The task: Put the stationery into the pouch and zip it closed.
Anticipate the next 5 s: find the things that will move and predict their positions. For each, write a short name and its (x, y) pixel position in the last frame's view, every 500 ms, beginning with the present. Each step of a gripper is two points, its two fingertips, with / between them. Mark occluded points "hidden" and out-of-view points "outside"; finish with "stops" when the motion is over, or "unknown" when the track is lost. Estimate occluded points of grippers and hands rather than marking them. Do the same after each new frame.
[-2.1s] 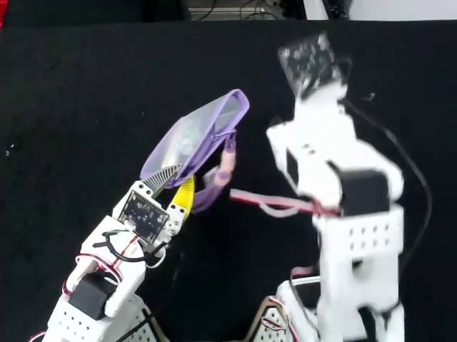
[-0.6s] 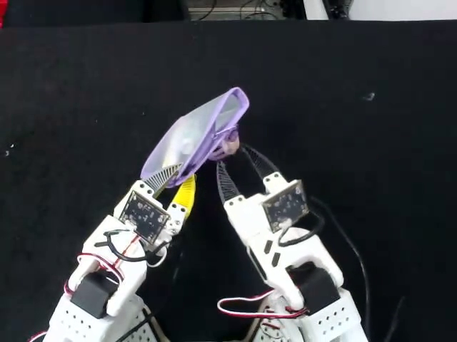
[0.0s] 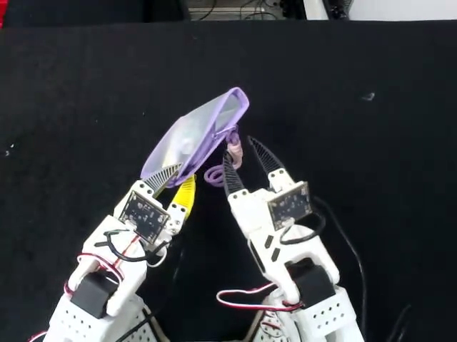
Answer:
translucent purple zipper pouch: (194, 137) (194, 137) (194, 137) (195, 137) (197, 138) (199, 139) (199, 147) (191, 153) (177, 157) (163, 164) (149, 171)
left gripper: (183, 164)/(195, 172) (183, 163)/(195, 172) (183, 163)/(195, 172) (185, 163)/(196, 172) (187, 163)/(197, 173) (189, 163)/(198, 173) (182, 166)/(204, 182) (155, 169)/(186, 186) (127, 178)/(156, 194) (106, 191)/(130, 207) (84, 204)/(104, 221)
right gripper: (226, 150)/(248, 136) (220, 146)/(233, 142) (242, 133)/(255, 126) (261, 117)/(275, 110) (278, 98)/(291, 94) (290, 83)/(303, 81) (278, 102)/(298, 97) (271, 136)/(294, 127) (272, 158)/(292, 148) (273, 170)/(289, 162) (274, 182)/(286, 177)

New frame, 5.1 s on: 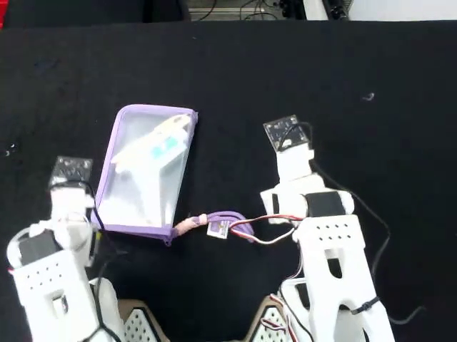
left gripper: (80, 207)/(99, 224) (80, 213)/(97, 226) (80, 218)/(96, 228) (80, 224)/(94, 229) stops
right gripper: (274, 185)/(286, 180) (278, 192)/(289, 188) (283, 199)/(292, 196) (287, 207)/(296, 204) stops

